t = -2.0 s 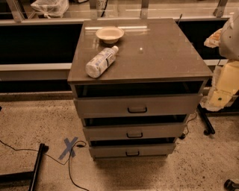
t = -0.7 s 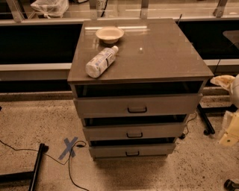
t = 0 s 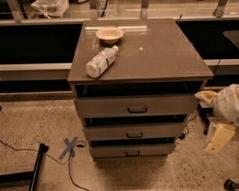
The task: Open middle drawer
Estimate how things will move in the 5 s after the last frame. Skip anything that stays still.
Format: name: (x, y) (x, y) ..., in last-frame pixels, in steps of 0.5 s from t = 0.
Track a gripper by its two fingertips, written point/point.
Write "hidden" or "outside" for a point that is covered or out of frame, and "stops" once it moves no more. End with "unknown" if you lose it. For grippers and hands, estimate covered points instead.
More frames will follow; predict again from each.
robot gripper: (195, 95)/(207, 153) (185, 107)/(194, 162) (185, 104)/(194, 159) (171, 116)/(178, 166) (164, 124)/(171, 171) (162, 124)/(170, 170) (161, 125)/(167, 167) (162, 125)/(168, 163) (162, 121)/(167, 158) (162, 118)/(167, 153) (161, 120)/(165, 148)

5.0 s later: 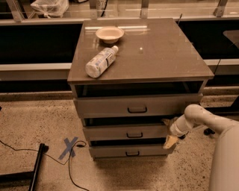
gray drawer with black handle: (134, 128) (135, 129) (135, 134) (136, 137) (136, 137) (136, 138) (136, 138) (136, 138) (136, 138) (136, 139) (137, 141)
robot gripper: (161, 120)/(165, 148) (161, 122)/(163, 146) (161, 131)/(165, 154) (161, 137)/(166, 160) (162, 133)/(167, 156) (163, 129)/(168, 153) (164, 128)/(165, 139) (163, 130)/(164, 132) (159, 133)/(161, 135) (157, 137)/(159, 139) (157, 142)/(159, 145)

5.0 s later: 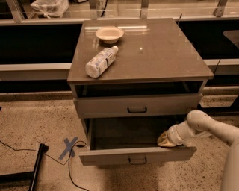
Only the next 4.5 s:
gray drawer with black handle: (137, 141) (137, 142) (137, 142) (137, 142) (137, 142) (137, 144) (137, 145) (138, 148) (139, 151) (139, 152)
robot gripper: (157, 142)/(159, 145) (155, 144)/(156, 147) (150, 143)/(152, 145) (146, 141)/(148, 144) (145, 143)/(146, 145) (146, 149)/(148, 151) (147, 152)/(149, 154) (146, 157)/(149, 160) (147, 163)/(150, 166) (150, 164)/(152, 167)

